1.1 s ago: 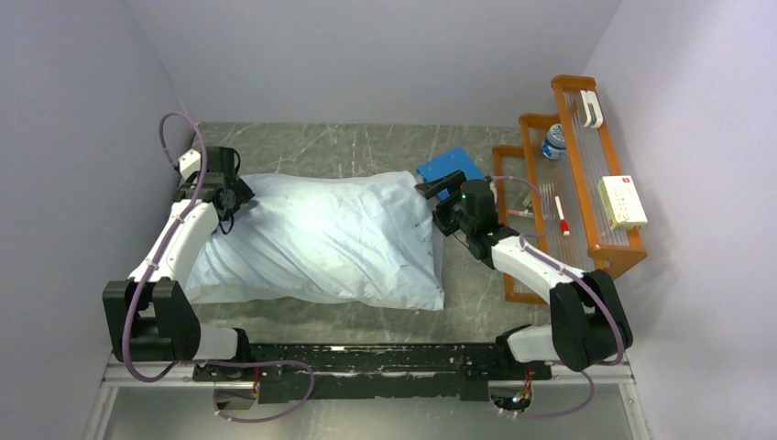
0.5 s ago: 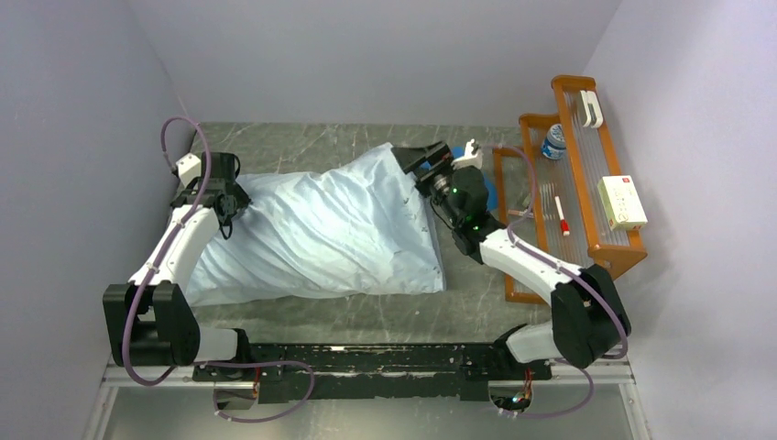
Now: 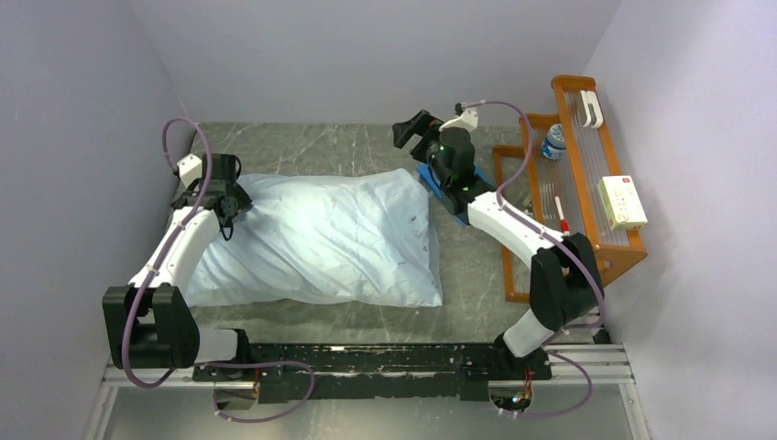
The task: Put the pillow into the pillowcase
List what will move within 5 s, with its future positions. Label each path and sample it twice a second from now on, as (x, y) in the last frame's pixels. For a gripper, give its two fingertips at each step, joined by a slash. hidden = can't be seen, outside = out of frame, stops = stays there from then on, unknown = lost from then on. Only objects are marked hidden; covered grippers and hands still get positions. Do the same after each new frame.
pillow in light blue pillowcase: (324, 238) (322, 239) (318, 239) (317, 246) (316, 253) (315, 252) (314, 250) (313, 249) (318, 234) (322, 220) (318, 229)
robot's left gripper: (205, 227)/(234, 205) (226, 185)/(263, 170) (203, 269)/(232, 242) (208, 276)/(229, 251) (199, 263)/(224, 242) (198, 261)/(225, 242) (198, 260)/(225, 241) (197, 259)/(225, 240) (197, 259)/(225, 239) (210, 242)/(236, 218) (216, 223)/(243, 198)
robot's right gripper: (395, 125)/(422, 137) (405, 170)/(433, 184) (412, 197)/(440, 209) (398, 205)/(398, 205) (385, 227)/(391, 227) (423, 225)/(441, 223) (408, 231)/(425, 227) (405, 208)/(405, 208) (445, 158)/(445, 158) (444, 134)/(466, 139) (427, 179)/(451, 186)

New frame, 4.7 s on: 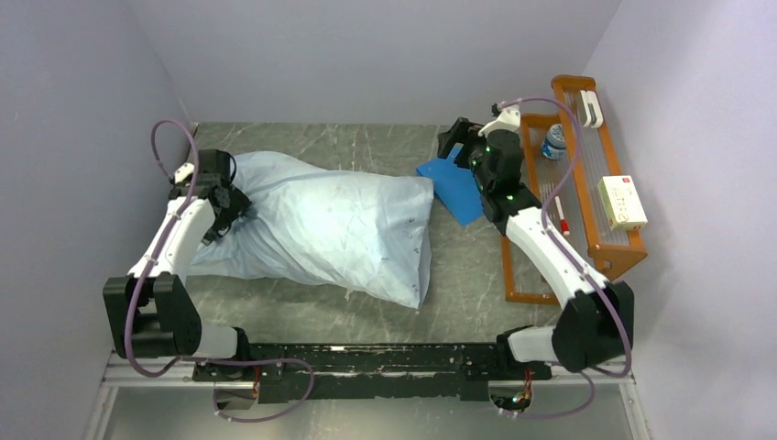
robot's left gripper: (214, 237)/(239, 212) (212, 210)/(239, 184) (224, 214)/(250, 190) (232, 246)/(258, 218) (219, 210)/(254, 189) (254, 184)/(289, 185) (252, 177)/(286, 185) (247, 185)/(282, 193) (247, 185)/(282, 193) (254, 196)/(288, 203) (256, 200)/(290, 207)
robot's right gripper: (440, 135)/(470, 141) (418, 204)/(442, 213) (418, 213)/(419, 214) (444, 243)/(445, 243) (440, 218)/(473, 225) (457, 190)/(492, 192) (467, 189)/(502, 187) (468, 195)/(503, 192) (467, 197)/(501, 194) (468, 199)/(502, 197) (458, 200)/(492, 200)

